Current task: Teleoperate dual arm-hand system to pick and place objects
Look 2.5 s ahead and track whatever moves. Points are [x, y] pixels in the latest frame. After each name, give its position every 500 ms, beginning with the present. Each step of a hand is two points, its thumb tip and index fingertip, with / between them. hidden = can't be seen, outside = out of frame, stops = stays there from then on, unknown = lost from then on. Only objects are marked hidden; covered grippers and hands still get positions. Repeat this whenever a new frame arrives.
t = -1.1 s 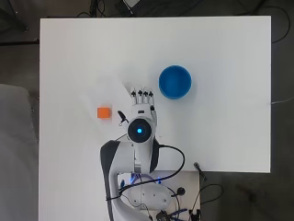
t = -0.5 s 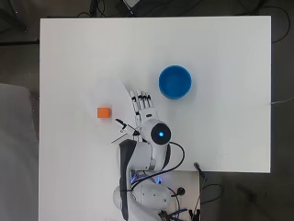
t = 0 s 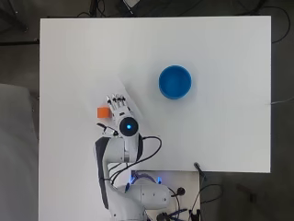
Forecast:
orange cube: [104, 113] [121, 94] [139, 74] [171, 64] [179, 78] [175, 81]
robot hand: [97, 124]/[108, 96] [114, 102]/[125, 80] [131, 79]/[143, 64] [166, 71]/[175, 54] [170, 82]/[182, 65] [156, 72]/[178, 50]

